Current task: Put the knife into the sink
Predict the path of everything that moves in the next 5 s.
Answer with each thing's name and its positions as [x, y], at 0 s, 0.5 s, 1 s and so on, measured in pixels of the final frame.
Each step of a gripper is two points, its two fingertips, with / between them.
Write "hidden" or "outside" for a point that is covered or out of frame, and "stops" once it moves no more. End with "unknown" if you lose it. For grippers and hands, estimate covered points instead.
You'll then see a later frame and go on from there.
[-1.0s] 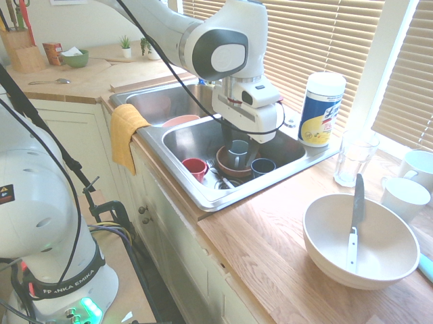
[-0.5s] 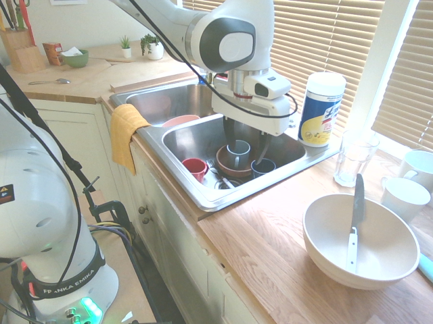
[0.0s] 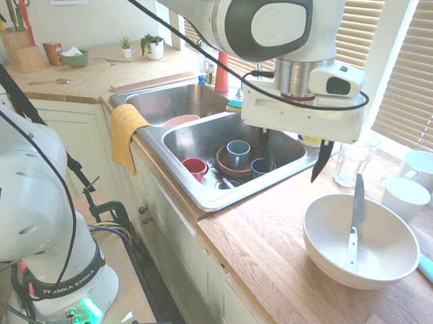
knife with white handle: [355, 223] [362, 226] [375, 231] [378, 232] [378, 232] [378, 232] [384, 212] [392, 190] [374, 164] [298, 134] [255, 128]
large cream bowl: [361, 240] [368, 243] [382, 250] stops
gripper: [306, 174]/[268, 165] [347, 227]/[306, 208] [373, 226]/[330, 206] [390, 248]/[347, 225] [390, 263]/[348, 238] [385, 262]/[349, 240] [376, 259]/[356, 246] [371, 257]/[364, 252] [370, 175]/[366, 173] [277, 138]/[275, 136] [247, 140]/[246, 139]

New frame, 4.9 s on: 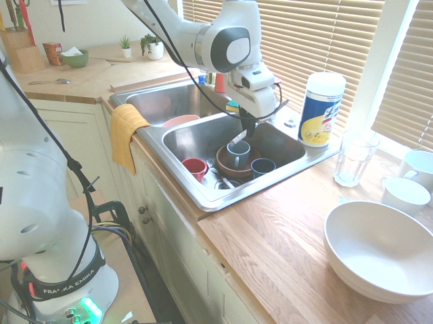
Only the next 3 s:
knife with white handle: [258, 123] [248, 142] [242, 157] [240, 166] [239, 171] [239, 173] [239, 175]
gripper: [251, 136]/[250, 135] [237, 152]/[236, 151] [235, 168]/[234, 167] [232, 180]/[231, 179] [232, 183]/[231, 181] [232, 183]/[230, 181] [238, 179]/[232, 173]

